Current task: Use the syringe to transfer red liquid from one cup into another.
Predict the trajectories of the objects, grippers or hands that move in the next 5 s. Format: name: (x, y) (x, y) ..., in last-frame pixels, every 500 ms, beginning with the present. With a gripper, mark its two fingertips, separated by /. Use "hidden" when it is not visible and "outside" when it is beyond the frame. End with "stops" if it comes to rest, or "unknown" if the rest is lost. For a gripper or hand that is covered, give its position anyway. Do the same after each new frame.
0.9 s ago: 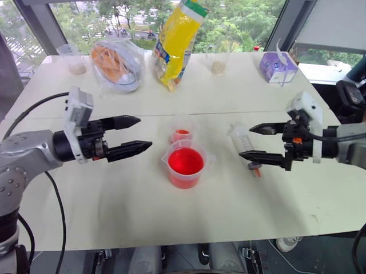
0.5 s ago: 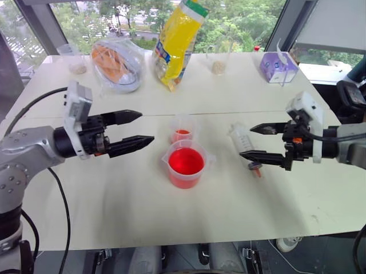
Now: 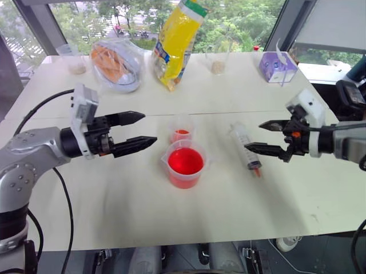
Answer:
clear plastic syringe: (245, 147) (246, 148) (244, 147) (228, 142) (205, 135) (181, 129) (182, 132) (183, 133) (184, 135) (184, 133) (184, 132)
left gripper: (145, 116)/(157, 139) (154, 114)/(165, 137) (155, 117)/(167, 139) (158, 114)/(168, 138) (160, 110)/(168, 135) (162, 105)/(168, 131) (168, 106)/(173, 126) (173, 107)/(177, 119) (179, 107)/(181, 112) (179, 104)/(181, 108) (179, 101)/(180, 105)
right gripper: (259, 126)/(244, 146) (255, 136)/(238, 147) (243, 143)/(234, 149) (228, 140)/(219, 147) (207, 133)/(195, 142) (186, 126)/(172, 137) (187, 128)/(172, 140) (187, 130)/(173, 143) (188, 132)/(174, 145) stops

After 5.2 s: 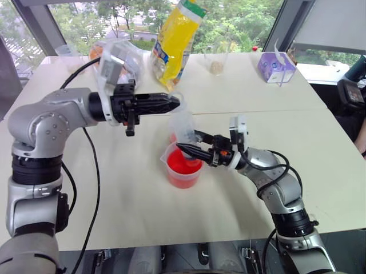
clear plastic syringe: (184, 131) (183, 114) (181, 94) (179, 76) (177, 74) (177, 80) (177, 82) (176, 84) (176, 86) (178, 84) (193, 85)
left gripper: (178, 100)/(180, 104) (166, 92)/(170, 101) (150, 83)/(158, 99) (138, 73)/(150, 94) (144, 55)/(158, 75) (161, 29)/(176, 44) (171, 41)/(173, 44) (171, 48)/(173, 50) (172, 53)/(177, 59) (163, 54)/(179, 73) (137, 67)/(151, 85)
right gripper: (189, 131)/(176, 144) (188, 118)/(174, 131) (187, 100)/(171, 113) (185, 85)/(169, 97) (181, 80)/(167, 88) (181, 85)/(167, 94) (181, 86)/(167, 95) (180, 86)/(166, 95) (180, 85)/(166, 95) (182, 82)/(167, 91) (196, 84)/(182, 91)

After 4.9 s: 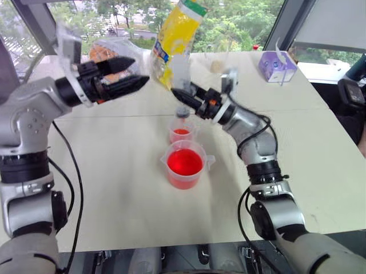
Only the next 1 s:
clear plastic syringe: (181, 82) (239, 97) (250, 150)
left gripper: (135, 60)/(150, 78) (146, 94)/(158, 114) (150, 106)/(162, 126)
right gripper: (185, 82)/(170, 90) (237, 94)/(228, 98) (247, 146)/(240, 149)

